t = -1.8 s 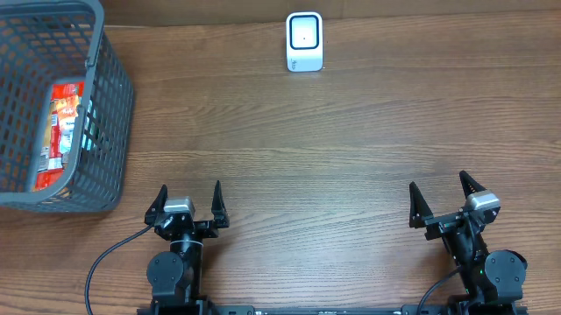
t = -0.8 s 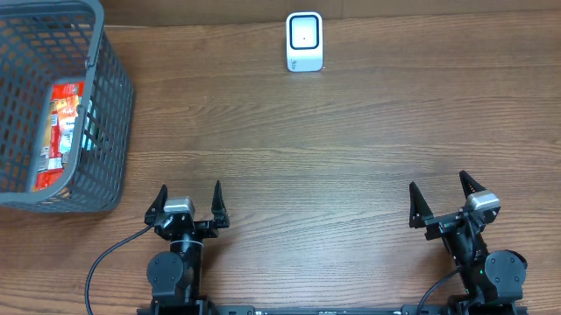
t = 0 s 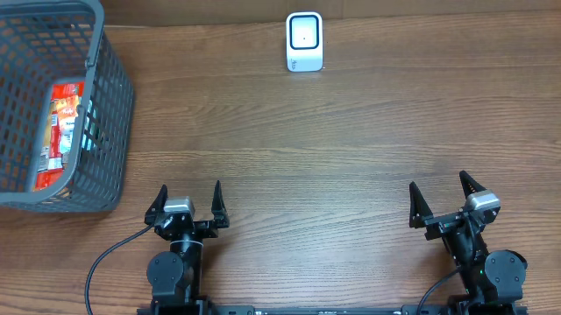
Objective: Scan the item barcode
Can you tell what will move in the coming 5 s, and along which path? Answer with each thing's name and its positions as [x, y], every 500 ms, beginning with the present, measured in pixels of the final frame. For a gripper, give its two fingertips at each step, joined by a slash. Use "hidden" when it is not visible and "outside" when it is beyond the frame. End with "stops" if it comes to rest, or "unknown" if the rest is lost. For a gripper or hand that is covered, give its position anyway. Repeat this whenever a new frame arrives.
robot's left gripper: [168, 187]/[214, 184] [168, 187]/[214, 184] [168, 187]/[214, 184] [168, 187]/[214, 184] [168, 187]/[214, 184] [168, 187]/[214, 184] [168, 187]/[214, 184] [168, 187]/[214, 184] [173, 198]/[219, 197] [183, 208]/[230, 213] [181, 171]/[230, 173]

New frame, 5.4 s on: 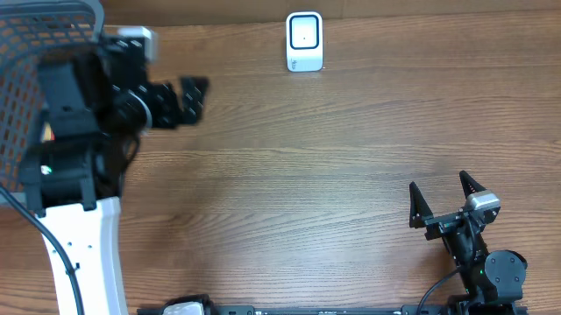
teal packet: hidden [77, 129] [77, 129] [77, 129] [77, 129] [77, 129] [76, 126] [57, 98] [16, 57] [106, 73] [230, 103]
small orange box: hidden [67, 108] [67, 108] [67, 108] [67, 108] [67, 108] [67, 107] [46, 89] [9, 65] [98, 74] [219, 91]
robot's left gripper: [147, 79]/[199, 78] outside/[53, 57] outside/[34, 95] [41, 124]/[79, 105] [66, 137]/[100, 119] [80, 141]/[106, 128] [82, 139]/[102, 129] [58, 120]/[80, 110] [4, 83]/[32, 69] [96, 82]/[128, 75] [214, 117]/[242, 118]

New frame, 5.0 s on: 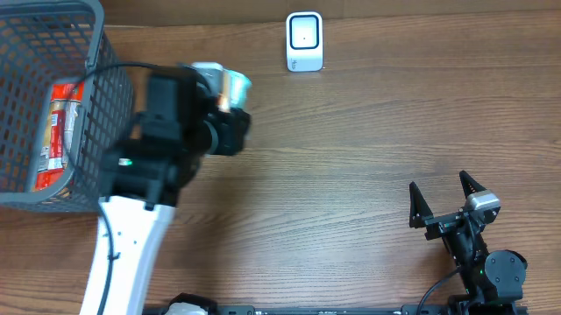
teal packet: [230, 103] [314, 152] [337, 164] [348, 164] [355, 164] [354, 164] [354, 165] [358, 166] [355, 165] stops
small orange box: [219, 91] [308, 139] [341, 148] hidden hidden [358, 144] [359, 145] [361, 146] [359, 144] hidden [265, 195]
robot's left gripper: [214, 117]/[242, 118] [291, 161]/[315, 168] [316, 168]/[338, 175] [331, 166]/[353, 172] [333, 170]/[363, 176] [331, 162]/[373, 170] [340, 149]/[372, 160] [348, 154]/[363, 159] [335, 142]/[351, 147] [282, 150]/[301, 153] [283, 173]/[306, 177]

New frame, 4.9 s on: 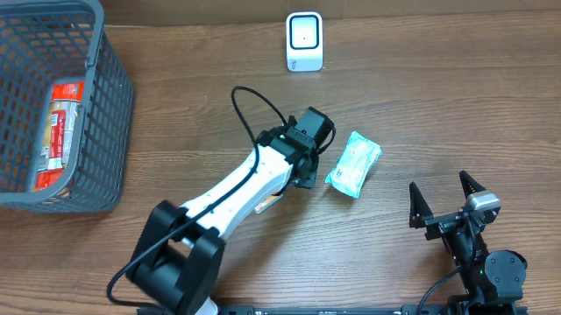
teal packet: [353, 164] [353, 164] [353, 164] [353, 164] [354, 164] [352, 162] [352, 163] [353, 163] [354, 164] [339, 151] [324, 146]
robot's left gripper: [281, 172]/[304, 175] [284, 160]/[312, 164] [313, 141]/[342, 155] [337, 163]/[347, 168] [344, 164]/[345, 164] [323, 139]/[323, 139] [314, 137]/[336, 146] [337, 153]/[355, 165] [347, 161]/[349, 162] [344, 153]/[344, 153] [309, 142]/[309, 142]

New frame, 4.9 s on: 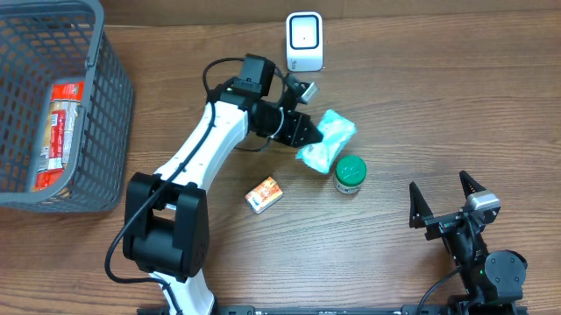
teal packet: [326, 141] [314, 164] [331, 190] stops
small orange box: [264, 194] [264, 194] [264, 194] [264, 194] [264, 194] [264, 194] [264, 196] [294, 199] [302, 185] stops
green-lidded jar: [350, 174] [350, 174] [367, 189] [377, 197] stops
robot's left gripper: [317, 138]/[318, 138] [308, 159]/[308, 159] [326, 185]/[326, 185] [321, 186]/[321, 186] [302, 183]/[330, 188] [272, 168]/[272, 168] [245, 204]/[247, 204] [278, 210]/[279, 210] [287, 184]/[300, 182] [271, 171]/[282, 171] [284, 188]/[293, 188]

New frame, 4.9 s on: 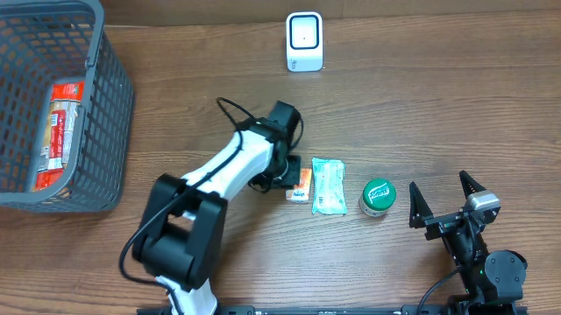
green-lidded jar: [377, 197] [377, 197] [377, 197] [377, 197] [377, 197] [377, 197] [377, 197] [377, 197] [378, 197] [380, 199] [375, 185]
robot's left gripper: [280, 185]/[290, 185] [284, 193]/[294, 192] [252, 172]/[291, 168] stops
robot's right gripper: [413, 185]/[459, 173] [413, 185]/[460, 173] [413, 185]/[459, 173] [412, 186]/[459, 173] [421, 185]/[463, 178] [430, 162]/[477, 170] [381, 175]/[417, 186] [360, 190]/[403, 198] [365, 191]/[401, 199] [371, 196]/[398, 202] [356, 188]/[397, 182]

